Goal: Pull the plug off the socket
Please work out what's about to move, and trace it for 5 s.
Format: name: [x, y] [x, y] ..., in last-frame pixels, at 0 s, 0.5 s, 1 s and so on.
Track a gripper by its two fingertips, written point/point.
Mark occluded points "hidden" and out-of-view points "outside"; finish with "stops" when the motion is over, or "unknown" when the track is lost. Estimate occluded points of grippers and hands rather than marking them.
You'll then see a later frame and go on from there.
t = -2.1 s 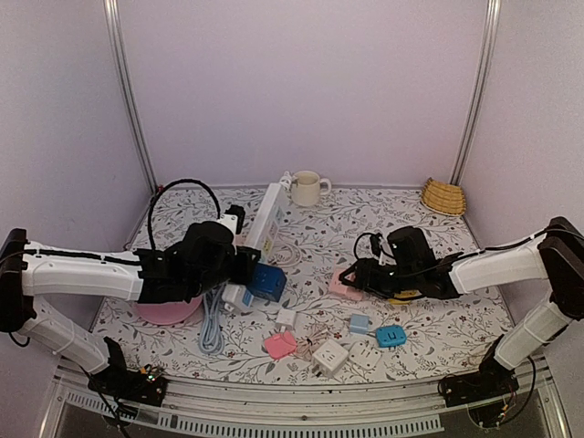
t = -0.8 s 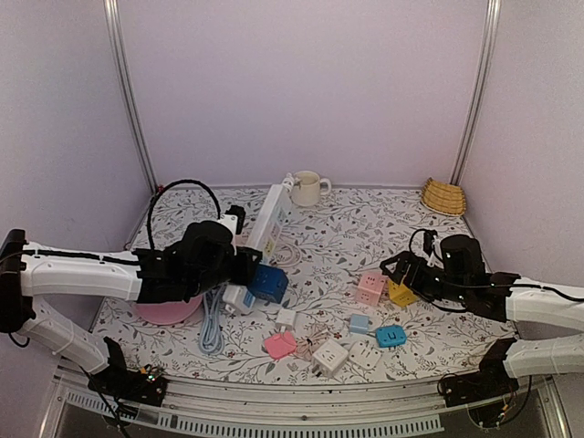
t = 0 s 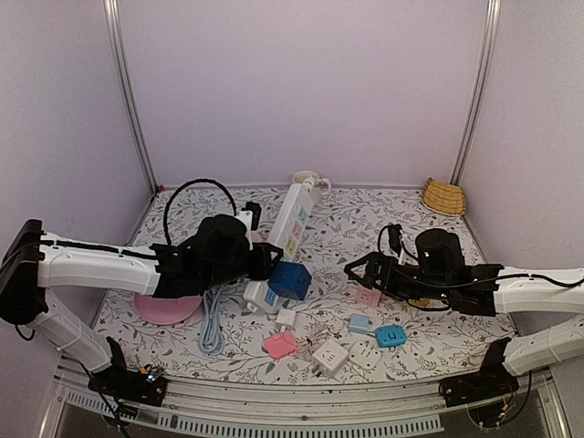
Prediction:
white power strip: [280, 247] [284, 247] [287, 247] [287, 246] [287, 243] [283, 241] [259, 242] [262, 242] [272, 245] [293, 252] [309, 253]
dark blue cube plug: [290, 280] [295, 280] [297, 280] [297, 280] [297, 279] [302, 277] [317, 274] [318, 280] [322, 284] [333, 284] [336, 286]
robot's left gripper: [271, 253]/[281, 253] [276, 252]/[286, 252] [281, 253]/[290, 253] [279, 251]/[288, 252] [276, 248]/[285, 248] [278, 245]/[287, 246] [251, 247]/[261, 248] [251, 243]/[260, 244] [260, 248]/[269, 249] [284, 254]/[292, 257] [300, 254]/[308, 258]
robot's right gripper: [345, 269]/[369, 281] [308, 271]/[332, 282] [297, 274]/[314, 283] [298, 272]/[312, 281] [301, 270]/[313, 279] [306, 268]/[318, 276] [319, 266]/[331, 274] [321, 270]/[334, 278] [317, 270]/[336, 280] [328, 250]/[351, 263] [352, 241]/[378, 253]

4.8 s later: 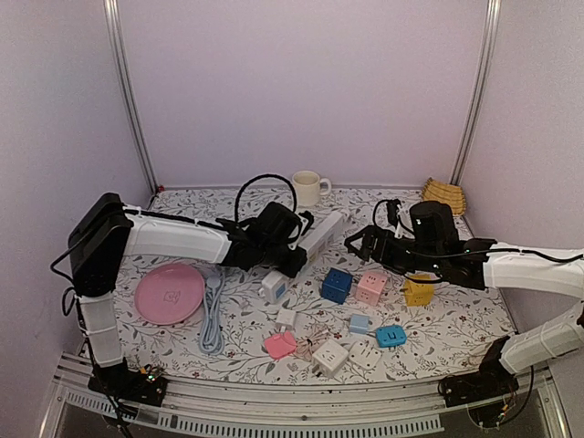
white power strip: [304, 255] [316, 252] [328, 247] [335, 245] stops
robot's left gripper: [295, 256]/[303, 260] [307, 252]/[315, 257] [325, 240]/[339, 248] [318, 214]/[344, 225] [282, 203]/[312, 212] [198, 222]/[229, 222] [149, 227]/[180, 225] [126, 232]/[157, 228] [123, 229]/[154, 224] [126, 225]/[157, 222] [126, 225]/[157, 222]
robot's right gripper: [346, 242]/[371, 254] [360, 242]/[387, 253] [364, 246]/[393, 256] [370, 247]/[399, 256] [387, 238]/[417, 247] [416, 222]/[447, 231] [454, 222]/[482, 234] [449, 227]/[480, 232] [443, 225]/[474, 224] stops

